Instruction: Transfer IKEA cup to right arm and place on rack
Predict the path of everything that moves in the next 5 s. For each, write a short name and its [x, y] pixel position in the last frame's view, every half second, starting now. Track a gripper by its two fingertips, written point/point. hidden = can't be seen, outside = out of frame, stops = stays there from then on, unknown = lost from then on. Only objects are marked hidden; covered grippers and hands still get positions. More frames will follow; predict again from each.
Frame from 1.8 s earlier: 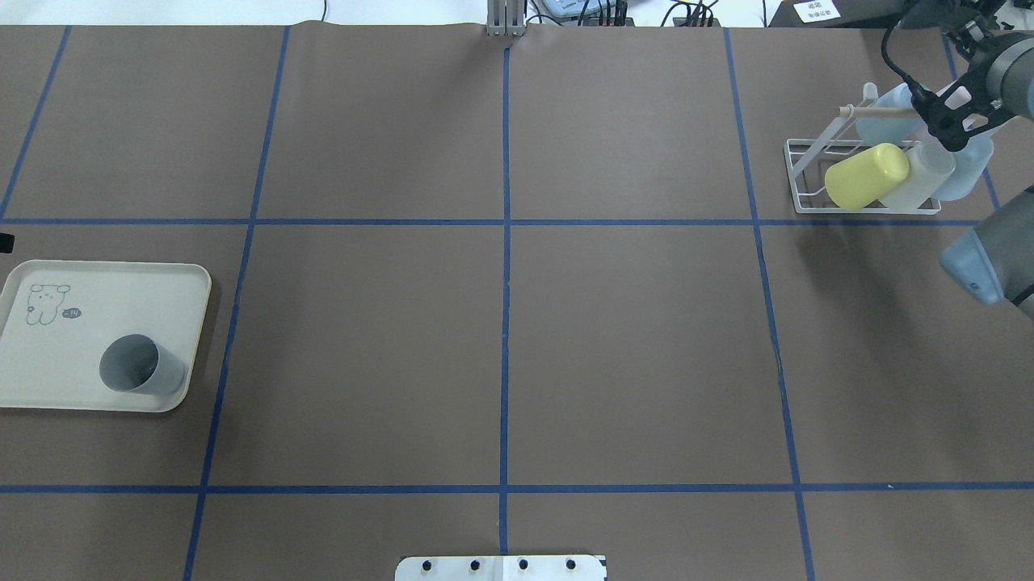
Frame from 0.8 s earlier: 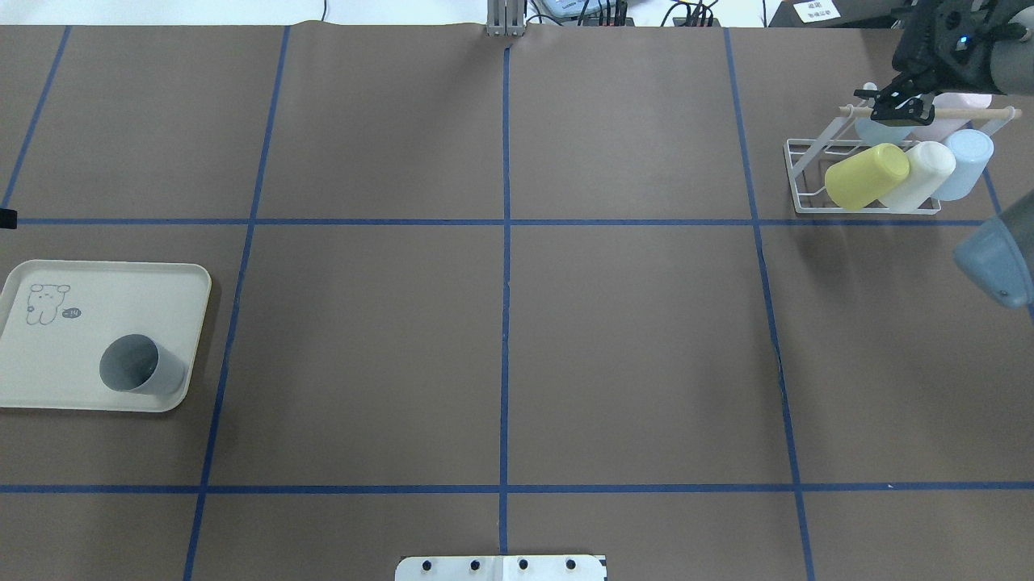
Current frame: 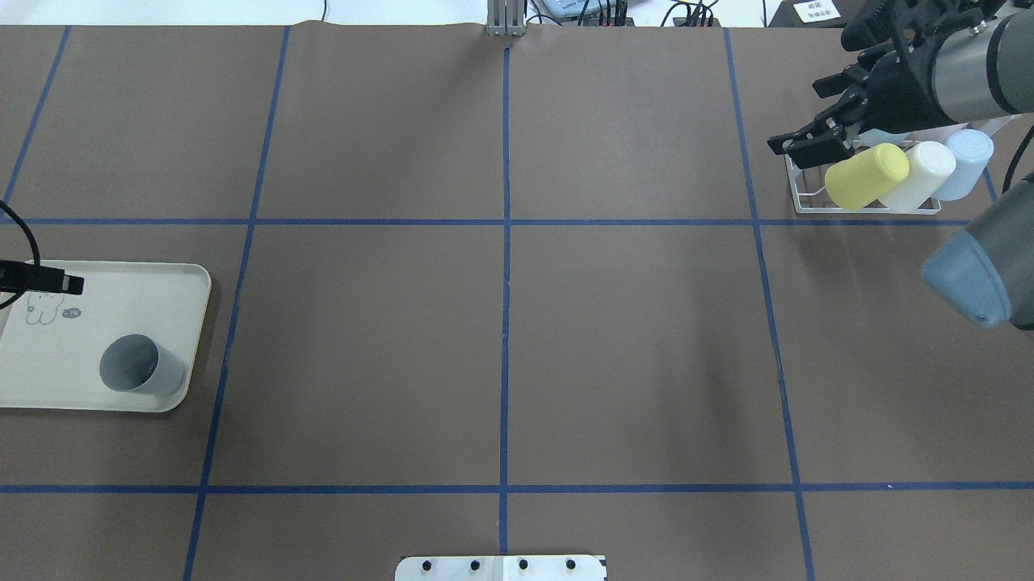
grey cup: [142, 365] [142, 365] [142, 365] [141, 362] [138, 358] [133, 338] [134, 303] [226, 222] [279, 173] [322, 161] [350, 167]
robot's left gripper: [19, 277]/[76, 281] [62, 321]/[119, 323] [81, 340]/[125, 343] [102, 353]/[130, 356] [111, 355]/[116, 356] [95, 333]/[96, 333] [90, 302]/[91, 302] [180, 232]/[181, 232] [237, 189]/[237, 187] [273, 177]/[274, 176] [316, 193]/[317, 192]
robot's right gripper: [774, 144]/[815, 91] [767, 150]/[807, 98] [764, 153]/[804, 100] [761, 155]/[800, 103] [760, 157]/[800, 104] [757, 160]/[796, 107] [731, 173]/[765, 118] [686, 198]/[714, 139] [598, 213]/[624, 148] [506, 244]/[534, 173] [432, 274]/[464, 197]

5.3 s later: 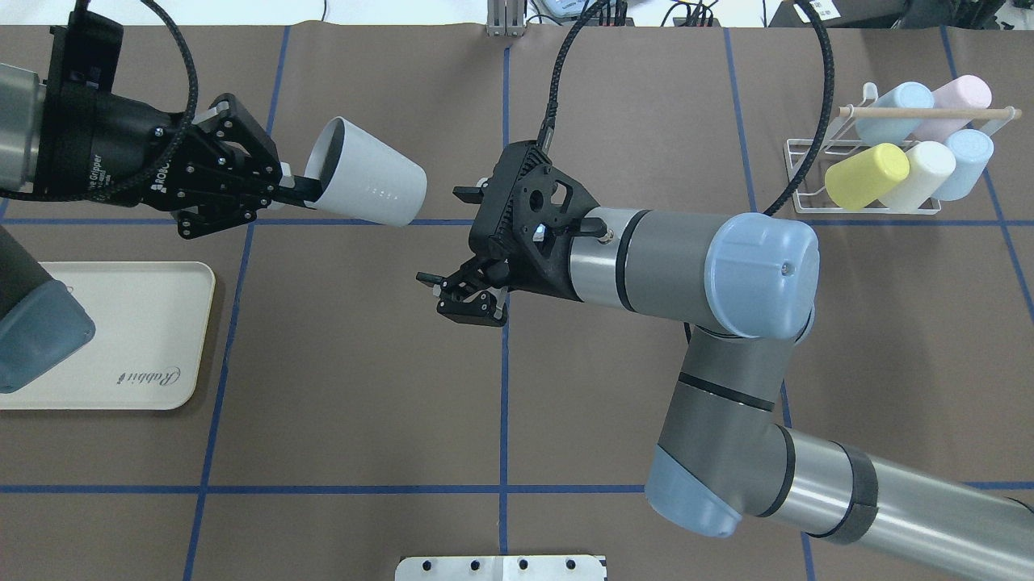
grey cup: [365, 173] [374, 182] [378, 181] [382, 180] [387, 177] [391, 175] [393, 176] [395, 179] [396, 182] [419, 156] [498, 101]
robot's left gripper: [320, 196]/[321, 195] [327, 205]/[328, 203] [333, 203]/[334, 202] [335, 202]/[336, 201] [341, 197]/[342, 196] [346, 194]/[347, 192] [347, 194]/[348, 193] [348, 194]/[350, 192] [327, 212]/[357, 164] [272, 200]/[309, 137] [181, 201]/[224, 165]
robot's right gripper: [421, 277]/[454, 198] [406, 273]/[438, 190] [399, 261]/[429, 175] [399, 251]/[430, 165] [400, 247]/[430, 160] [397, 250]/[427, 163] [397, 249]/[426, 164] [396, 235]/[421, 166] [400, 231]/[423, 168] [429, 202]/[452, 141] [502, 145]/[528, 89]

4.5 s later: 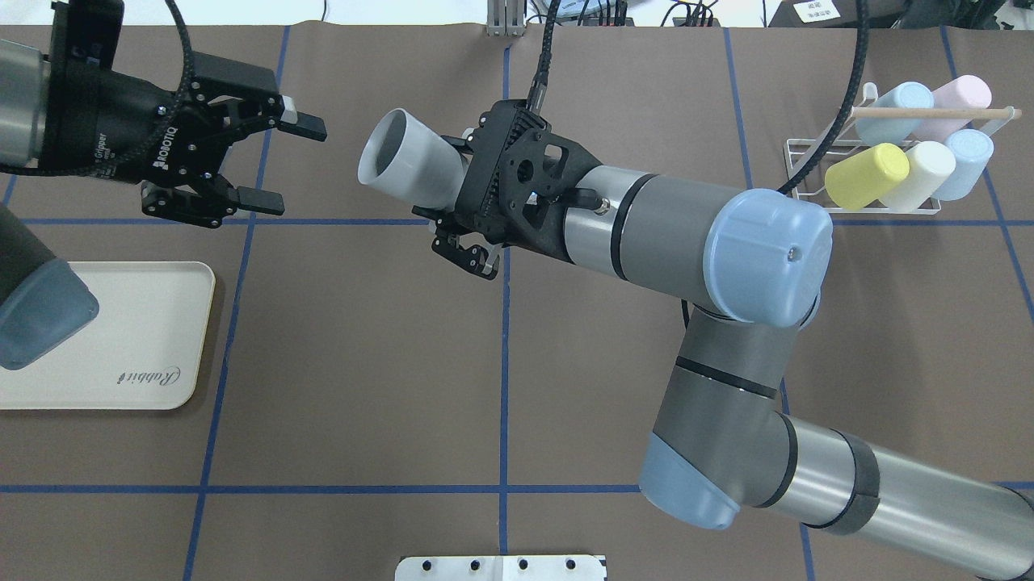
grey cup: [414, 160] [493, 105] [568, 58] [656, 32] [725, 18] hidden hidden hidden hidden hidden hidden
robot's left gripper: [277, 200]/[314, 136] [186, 201]/[228, 163] [95, 205]/[146, 191] [65, 214]/[118, 206] stops
robot's right gripper: [425, 205]/[448, 144] [497, 149]/[522, 93] [591, 100]/[613, 43] [718, 56]/outside [809, 13]/outside outside [918, 6]/outside [936, 38]/[900, 7] [932, 50]/[897, 20] [925, 62]/[890, 32] [923, 68]/[887, 39]

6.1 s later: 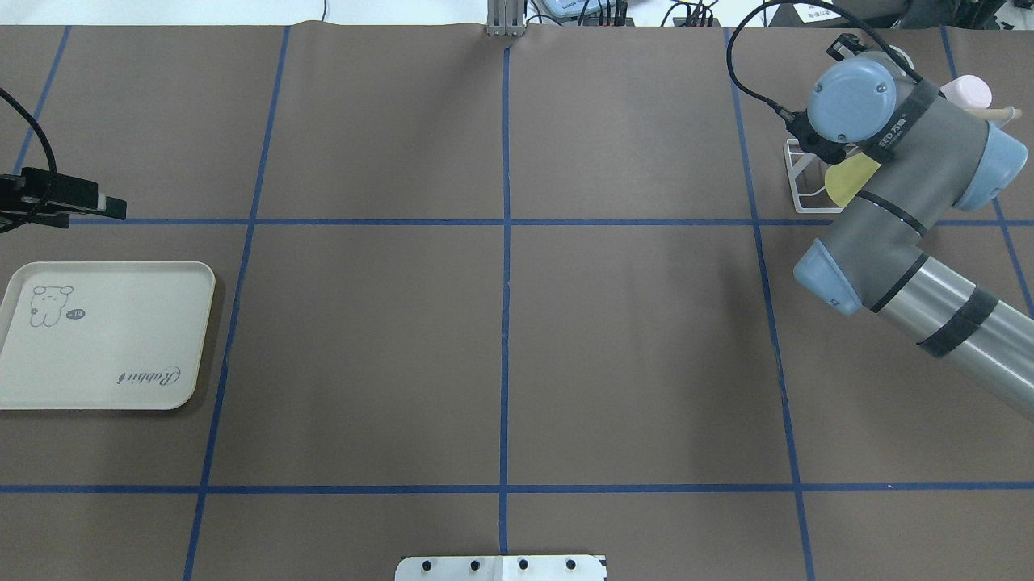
robot's left gripper: [68, 218]/[121, 211] [69, 218]/[121, 210] [67, 218]/[120, 211] [59, 211]/[112, 205] outside/[47, 199] outside/[8, 204] outside outside outside outside outside
robot's right gripper: [905, 83]/[869, 55] [906, 86]/[856, 48] [888, 67]/[842, 24] [850, 63]/outside [775, 58]/outside [682, 62]/[746, 19] [681, 94]/[747, 57] [756, 75]/[818, 27] [835, 79]/[898, 29] [955, 107]/[1015, 62] outside

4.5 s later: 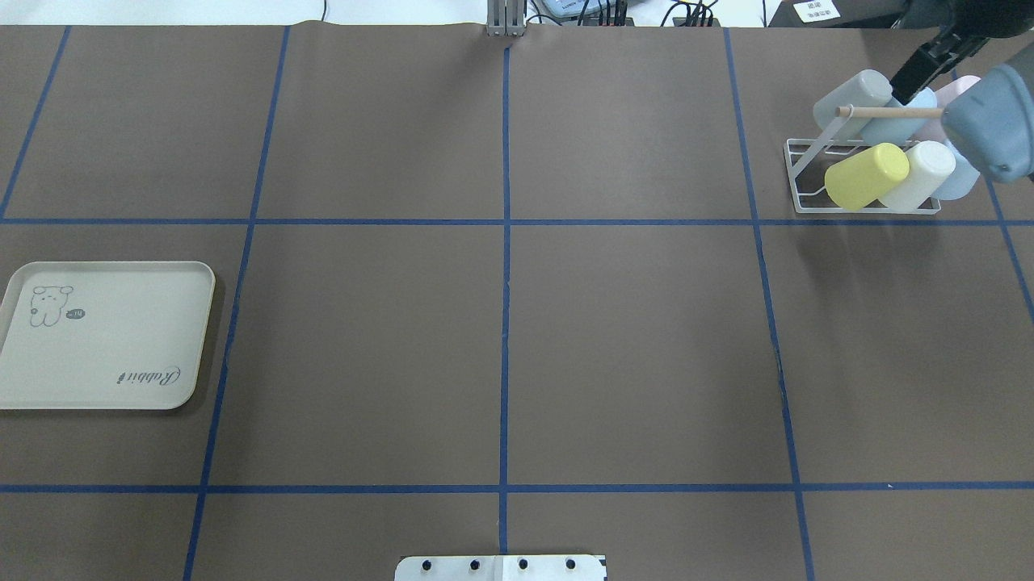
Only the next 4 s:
robot's right gripper: [944, 105]/[1004, 60] outside outside outside outside outside stops

